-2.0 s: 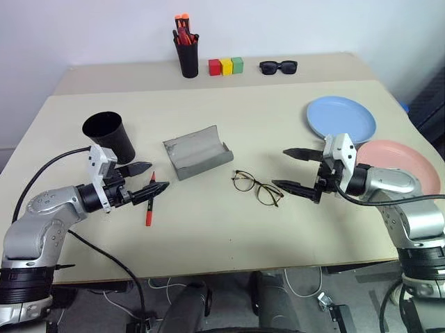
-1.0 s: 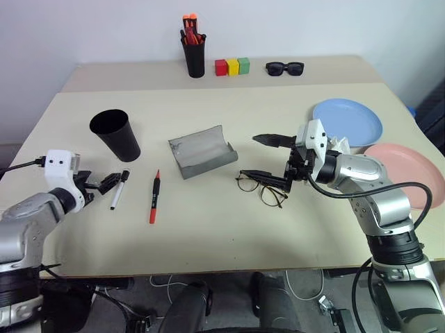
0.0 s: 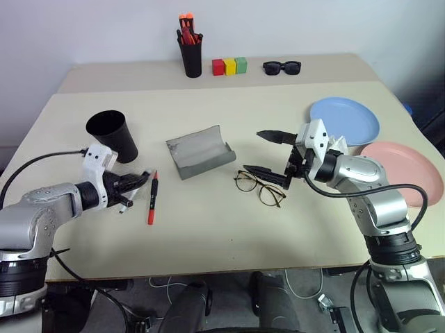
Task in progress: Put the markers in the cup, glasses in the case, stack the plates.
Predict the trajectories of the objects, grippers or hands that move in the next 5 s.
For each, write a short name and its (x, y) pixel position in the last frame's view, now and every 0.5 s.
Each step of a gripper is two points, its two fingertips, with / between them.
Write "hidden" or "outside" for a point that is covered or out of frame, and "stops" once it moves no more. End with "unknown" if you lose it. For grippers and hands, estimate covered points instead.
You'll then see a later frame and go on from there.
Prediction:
white marker with black cap: (136, 191) (92, 72) (89, 96) hidden hidden hidden hidden hidden hidden hidden hidden
red and black marker: (152, 198) (152, 198) (152, 198) (152, 199) (149, 200) (149, 200) (125, 150) (88, 74) (88, 96) (114, 135) (112, 136)
pink plate: (400, 174) (400, 173) (400, 173) (398, 172) (394, 170) (394, 170) (394, 170) (394, 170) (396, 171) (394, 170) (392, 168)
left gripper: (145, 177)/(148, 178) (88, 47)/(93, 49) (81, 74)/(88, 76) (79, 78)/(115, 84) (132, 141)/(170, 147) (137, 184)/(166, 186) (117, 134)/(131, 136) (81, 54)/(87, 56) (80, 78)/(86, 79) (94, 87)/(129, 95) (177, 120)/(197, 139)
right gripper: (256, 133)/(243, 166) (253, 130)/(240, 162) (253, 130)/(240, 162) (253, 128)/(239, 160) (253, 127)/(239, 159) (254, 129)/(240, 160) (254, 128)/(240, 159) (254, 126)/(240, 157) (255, 125)/(240, 155) (256, 125)/(241, 155) (259, 125)/(244, 155)

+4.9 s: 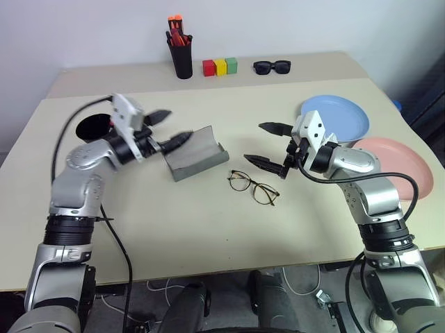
gray glasses case: (194, 154) (193, 154) (198, 161) (201, 167) stops
round-framed eyeglasses: (253, 187) (253, 187) (255, 190) (257, 191) (258, 191) (259, 189) (245, 174) (227, 154) (194, 137) (195, 166) (201, 171)
left gripper: (172, 112)/(194, 132) (196, 152)/(210, 168) (203, 174)/(208, 180) (200, 181)/(203, 186) (195, 169)/(201, 184) (188, 154)/(199, 180) (180, 159)/(192, 184) (169, 164)/(182, 187) (161, 169)/(176, 191) (159, 171)/(175, 193) (159, 151)/(178, 171)
right gripper: (258, 125)/(243, 155) (263, 124)/(247, 154) (264, 124)/(248, 154) (262, 131)/(248, 162) (262, 153)/(253, 175) (261, 179)/(259, 190) (248, 164)/(246, 173) (230, 146)/(229, 152) (198, 131)/(197, 135) (196, 159)/(195, 162) (204, 135)/(189, 162)

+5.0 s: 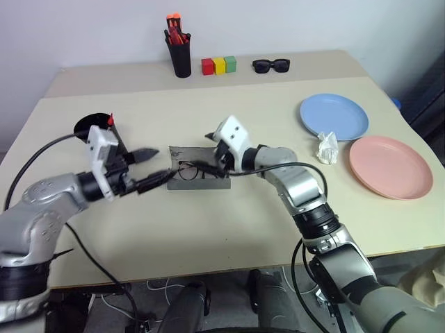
red and black marker: (111, 135) (104, 138) (102, 139) (102, 139) (105, 137) stops
gray glasses case: (200, 168) (194, 170) (192, 173) (192, 181) (194, 180) stops
pink plate: (391, 168) (385, 164) (382, 162) (382, 162) (386, 164) (385, 146) (384, 127) (369, 108) (348, 111) (331, 113) (331, 113)
crumpled white tissue: (327, 148) (321, 145) (319, 144) (319, 144) (321, 146) (322, 146) (322, 146) (325, 146) (324, 146) (322, 145) (319, 144)
left gripper: (159, 151)/(178, 171) (190, 117)/(193, 119) (193, 145)/(195, 147) (194, 169)/(197, 171) (189, 120)/(209, 142) (191, 123)/(209, 145) (193, 126)/(209, 148) stops
right gripper: (204, 135)/(189, 162) (243, 101)/(219, 119) (244, 100)/(220, 117) (245, 99)/(221, 116) (289, 96)/(261, 113) (315, 100)/(295, 115) (341, 105)/(328, 117) (347, 106)/(340, 115) (337, 123)/(322, 134) (329, 138)/(308, 152) (323, 143)/(318, 150)

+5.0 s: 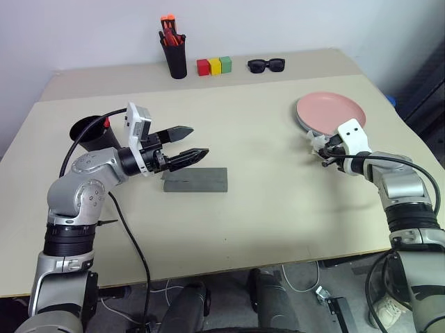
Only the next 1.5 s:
crumpled white tissue: (319, 144) (334, 94) (322, 106) (317, 110)
left gripper: (194, 129)/(209, 150) (193, 129)/(210, 149) (175, 139)/(192, 160) (170, 149)/(186, 171)
right gripper: (323, 143)/(318, 150) (330, 100)/(323, 103) (295, 129)/(285, 149) (278, 144)/(268, 175)

